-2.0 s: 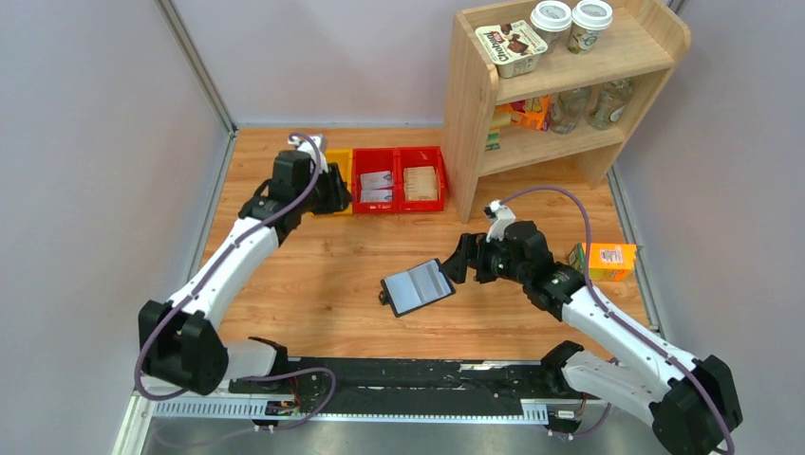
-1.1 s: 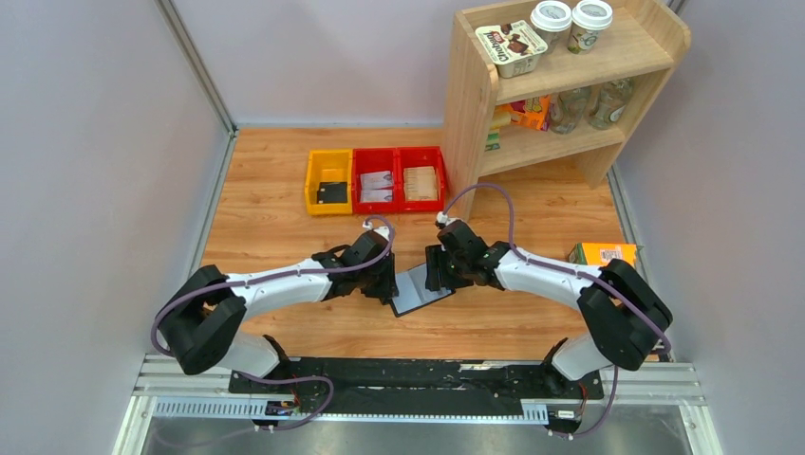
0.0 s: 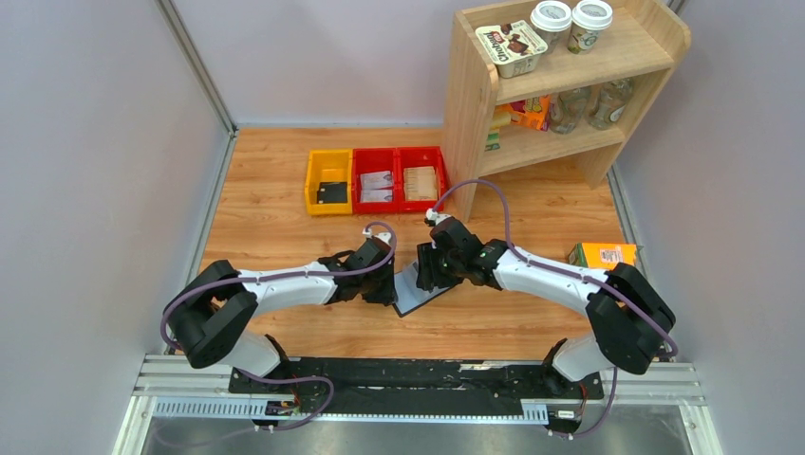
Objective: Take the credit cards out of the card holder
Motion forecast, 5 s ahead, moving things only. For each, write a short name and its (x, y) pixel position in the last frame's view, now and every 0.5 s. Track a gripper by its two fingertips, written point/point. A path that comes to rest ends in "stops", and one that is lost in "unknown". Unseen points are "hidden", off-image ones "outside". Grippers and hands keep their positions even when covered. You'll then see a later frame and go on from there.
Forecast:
black card holder: (419, 287) (415, 288) (411, 289) (408, 291) (405, 293) (405, 291) (405, 289) (403, 290) (397, 295) stops
light grey credit card: (429, 280) (426, 282) (422, 283) (419, 285) (415, 287) (415, 286) (414, 285) (411, 286) (402, 290) stops
robot's left gripper: (396, 299)/(396, 299) (386, 300)/(389, 300) (375, 286)/(385, 285) (399, 286)/(409, 283) (401, 289)/(411, 284) (404, 288)/(406, 287) (407, 281)/(407, 281) (405, 283)/(405, 283) (394, 290)/(394, 290) (385, 299)/(385, 299) (384, 295)/(384, 295)
robot's right gripper: (418, 285)/(432, 281) (417, 283)/(437, 278) (425, 275)/(438, 273) (426, 278)/(433, 278) (422, 281)/(428, 282) (420, 282)/(426, 283) (419, 281)/(425, 282) (419, 281)/(424, 282) (415, 283)/(418, 284) (414, 284)/(418, 284) (401, 288)/(405, 288)

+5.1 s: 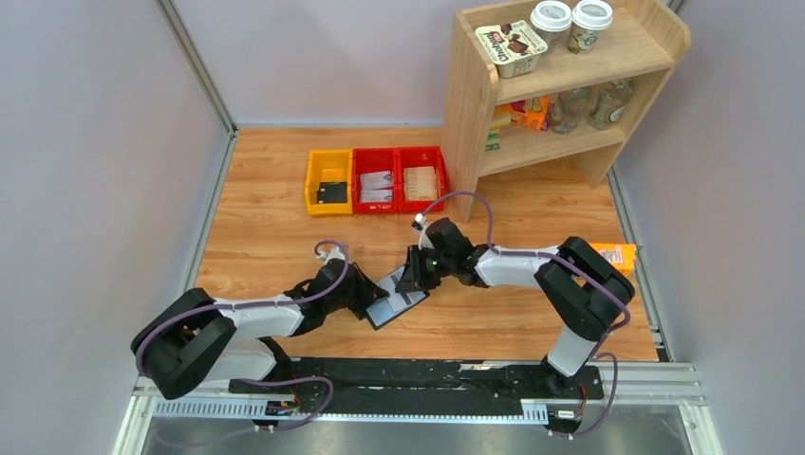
light grey credit card: (398, 293) (396, 294) (394, 295) (393, 295) (393, 295) (389, 295) (382, 297) (371, 284) (374, 282) (390, 301) (402, 313)
robot's left gripper: (387, 294)/(387, 294) (382, 297)/(382, 297) (380, 300)/(382, 299) (381, 300)/(384, 298) (386, 298)/(387, 297) (386, 288)/(386, 288) (377, 295)/(377, 295) (359, 292)/(359, 292) (368, 262)/(368, 262) (391, 255)/(391, 255) (379, 277)/(384, 279)
robot's right gripper: (397, 288)/(400, 288) (405, 285)/(406, 285) (404, 285)/(406, 285) (404, 285)/(406, 285) (404, 285)/(405, 286) (404, 285)/(406, 285) (404, 284)/(406, 285) (407, 283)/(409, 284) (407, 237)/(430, 244) (413, 235)/(436, 248) (421, 278)/(441, 282)

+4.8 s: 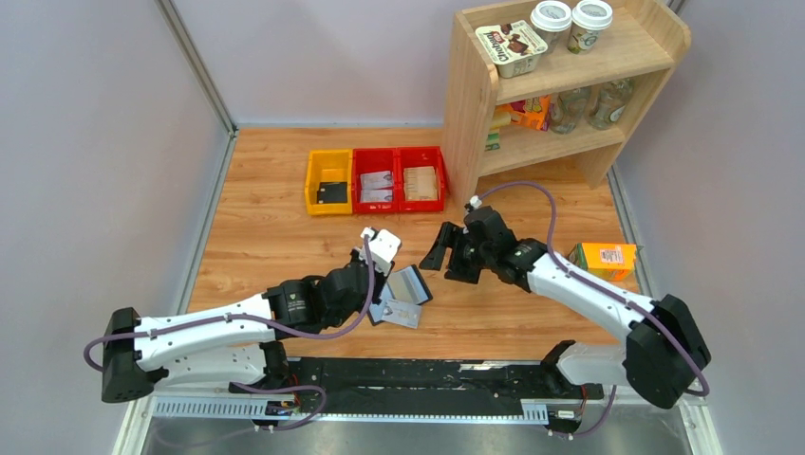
light grey credit card: (401, 313) (403, 313) (403, 313) (404, 313) (406, 309) (411, 294) (415, 289) (415, 289) (406, 278) (373, 227) (376, 189)
robot's left gripper: (383, 263)/(388, 267) (385, 291)/(388, 292) (386, 302)/(386, 302) (389, 300)/(389, 300) (381, 298)/(389, 299) (382, 246)/(396, 261) (406, 265)/(408, 294) (416, 295)/(416, 295) (408, 281)/(408, 281) (371, 220)/(371, 220) (372, 177)/(372, 177)
robot's right gripper: (421, 265)/(444, 274) (419, 290)/(439, 291) (419, 306)/(437, 308) (412, 306)/(424, 308) (418, 307)/(418, 307) (421, 286)/(421, 286) (424, 282)/(424, 282) (426, 288)/(426, 288) (425, 287)/(438, 266) (454, 245)/(486, 235) (470, 236)/(506, 228)

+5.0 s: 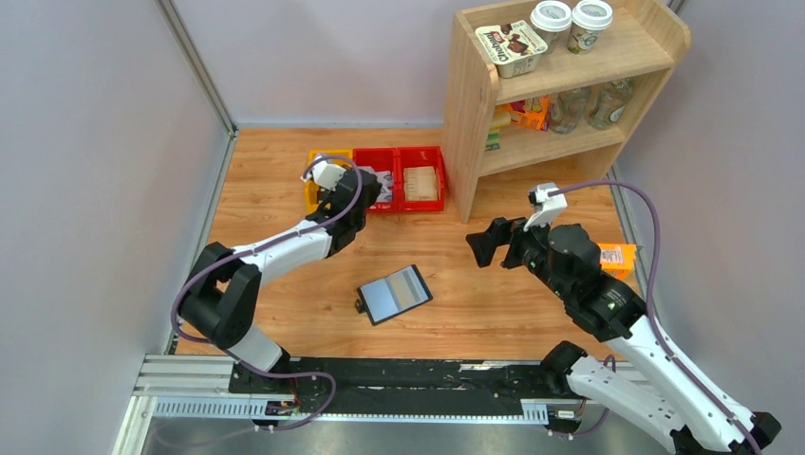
light grey credit card: (376, 186) (388, 192) (403, 196) (409, 205) (409, 220) (409, 232) (405, 230) (386, 206) (376, 185) stops
robot's left gripper: (373, 175)/(373, 175) (389, 184)/(389, 184) (407, 189)/(407, 189) (416, 196)/(416, 196) (399, 204)/(401, 201) (410, 223)/(411, 223) (404, 224)/(404, 224) (375, 195)/(375, 195) (372, 169)/(372, 169) (377, 176)/(377, 176) (360, 180)/(368, 177)
robot's right gripper: (468, 237)/(503, 228) (426, 227)/(452, 224) (413, 218)/(426, 217) (414, 213)/(415, 213) (414, 224)/(414, 224) (416, 241)/(416, 241) (420, 244)/(423, 243) (449, 240)/(473, 234) (463, 244)/(493, 234) stops

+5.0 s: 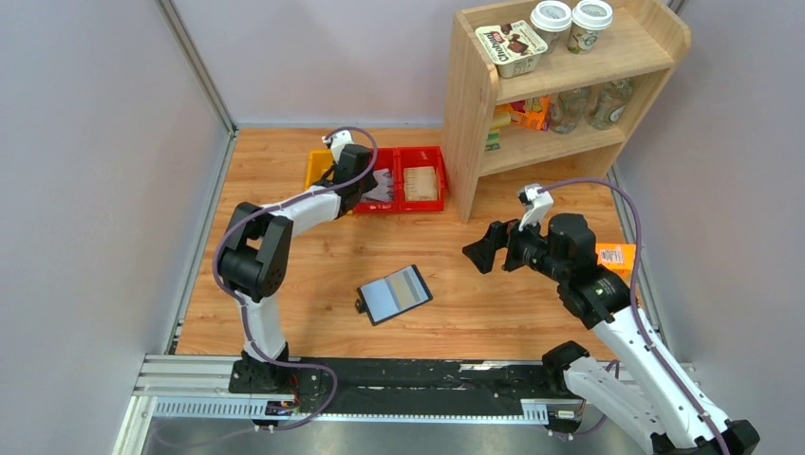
robot's left gripper: (360, 180)/(368, 176) (363, 187)/(374, 185) (372, 271)/(387, 272) (365, 290)/(383, 290) (361, 305)/(379, 304) (364, 308)/(376, 307) (366, 307)/(378, 307) (367, 307)/(379, 307) (368, 307)/(380, 307) (362, 306)/(374, 304) (368, 292)/(386, 286)
robot's right gripper: (464, 249)/(494, 238) (456, 257)/(483, 248) (419, 284)/(444, 275) (409, 290)/(427, 284) (409, 294)/(424, 290) (406, 296)/(418, 292) (404, 294)/(418, 290) (406, 294)/(419, 291) (395, 295)/(405, 291) (387, 294)/(399, 290) (406, 284)/(416, 281)

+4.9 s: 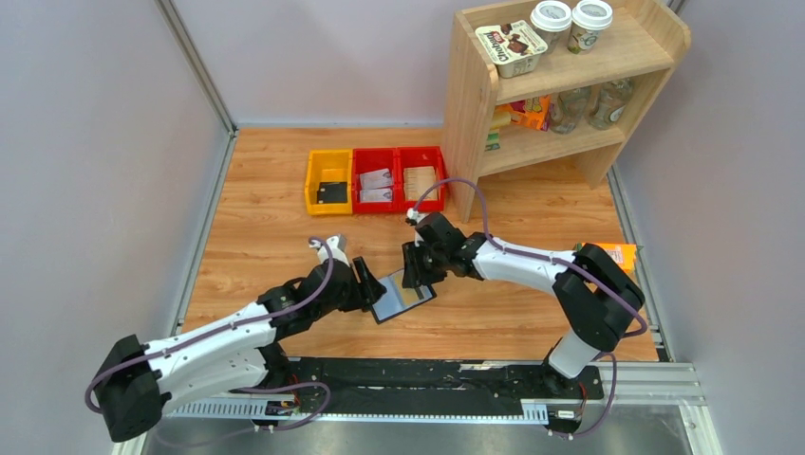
black card holder: (400, 294) (399, 294) (396, 295) (397, 292) (398, 291) (396, 290) (388, 299) stops
gold credit card: (410, 288) (409, 288) (405, 290) (404, 289) (403, 288) (399, 288) (389, 296) (386, 299) (385, 300) (382, 301) (377, 304)
robot's left gripper: (366, 293)/(384, 287) (388, 292)/(401, 286) (394, 292)/(404, 287) (396, 291)/(399, 289) (399, 285)/(402, 284) (395, 286)/(395, 286) (380, 297)/(380, 297) (379, 299)/(379, 299) (377, 303)/(377, 303) stops
robot's right gripper: (404, 284)/(414, 282) (413, 281)/(420, 280) (413, 287)/(418, 287) (412, 288)/(417, 288) (411, 287)/(416, 288) (411, 287)/(415, 288) (409, 288)/(413, 289) (390, 284)/(393, 284) (396, 289)/(397, 289) stops

